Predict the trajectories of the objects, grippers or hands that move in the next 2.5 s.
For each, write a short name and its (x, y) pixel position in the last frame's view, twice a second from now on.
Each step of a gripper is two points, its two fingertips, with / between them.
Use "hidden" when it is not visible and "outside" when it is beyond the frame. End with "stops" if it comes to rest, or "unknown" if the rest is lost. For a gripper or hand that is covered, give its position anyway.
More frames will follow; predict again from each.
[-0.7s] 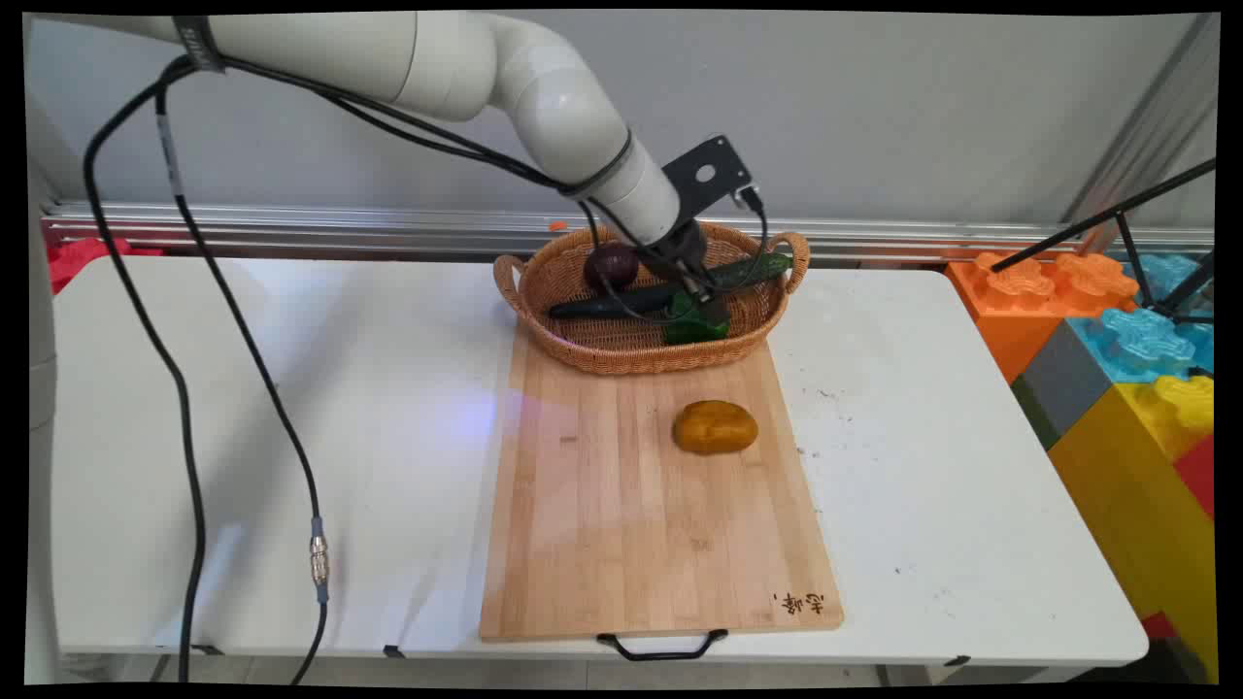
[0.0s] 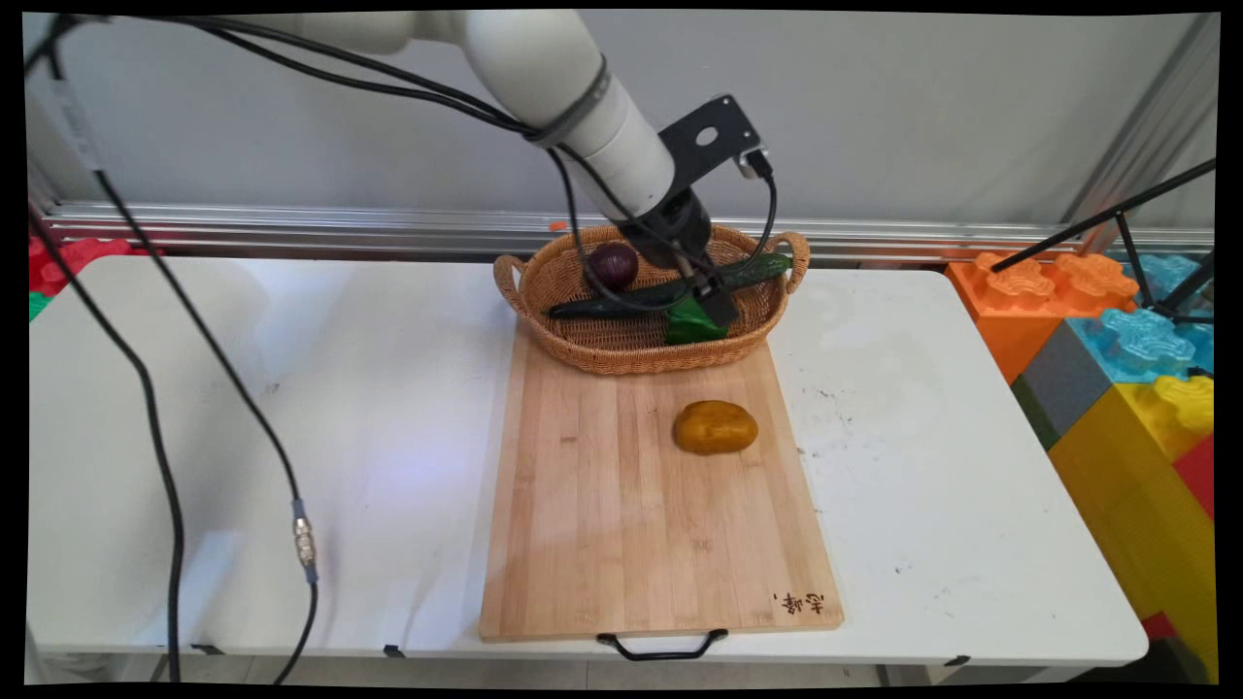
yellow-brown potato: (715, 427) (715, 427) (715, 427) (715, 427) (715, 429) (705, 375)
robot gripper: (728, 324)/(711, 287) (710, 397)/(698, 358) (711, 432)/(700, 385) (714, 463)/(702, 409) (713, 458)/(705, 417) (702, 406)/(694, 364)

